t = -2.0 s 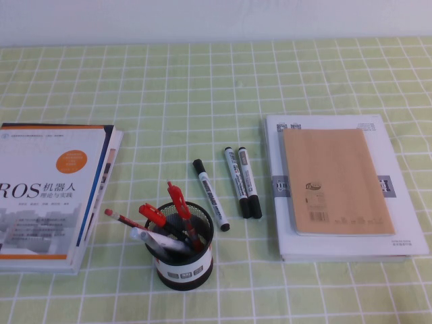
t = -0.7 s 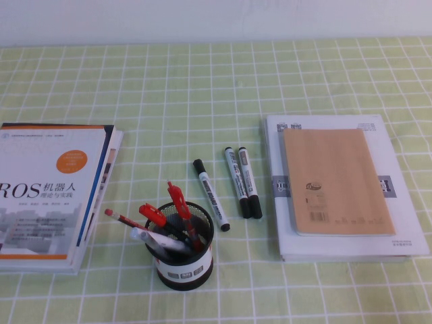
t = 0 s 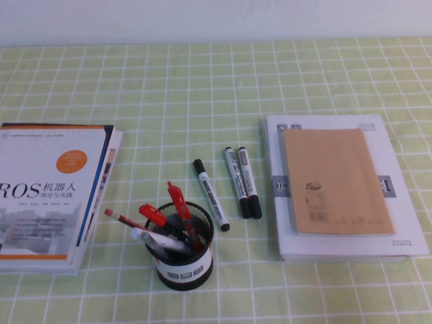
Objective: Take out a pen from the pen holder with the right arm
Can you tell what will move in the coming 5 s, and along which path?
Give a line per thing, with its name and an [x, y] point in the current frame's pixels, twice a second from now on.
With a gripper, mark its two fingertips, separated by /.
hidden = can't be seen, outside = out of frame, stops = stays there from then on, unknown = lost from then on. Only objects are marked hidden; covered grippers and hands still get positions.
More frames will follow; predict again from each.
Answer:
black robot gripper: outside [369, 211]/[379, 202] [252, 221]/[268, 210] [215, 232]/[243, 206] [178, 239]/[212, 212] [146, 245]/[183, 217] [140, 248]/[168, 218] [139, 243]/[168, 217] [141, 241]/[166, 218] [136, 239]/[159, 220] [138, 235]/[153, 222]

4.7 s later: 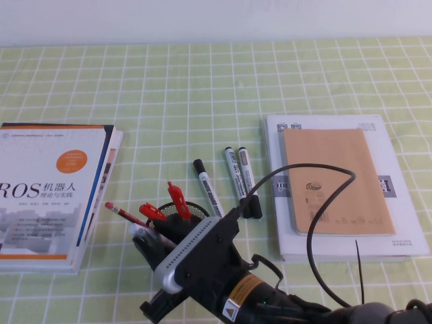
grey pen: [162, 252] [161, 249] [167, 236] [183, 207] [224, 165] [245, 153] [226, 176] [227, 180] [224, 186] [220, 189] [219, 189]
black mesh pen holder: [181, 246] [175, 247] [171, 250] stops
black robot gripper: [134, 238]/[155, 221] [139, 235]/[153, 223] [145, 220]/[160, 210] [159, 183]/[174, 174] [203, 134]/[218, 125] [230, 125]/[243, 118] [204, 146]/[217, 137] [201, 145]/[216, 138] [202, 147]/[217, 139] [221, 150]/[234, 142] [299, 198]/[308, 190]

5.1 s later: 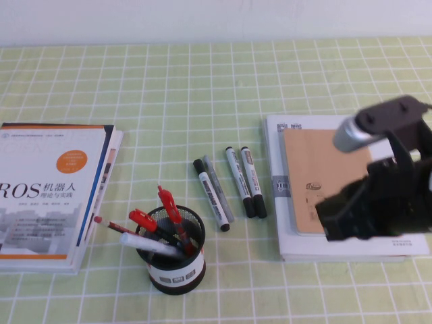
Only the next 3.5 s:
black robot gripper: [317, 210]/[326, 202] [339, 242]/[348, 234] outside outside outside outside outside outside

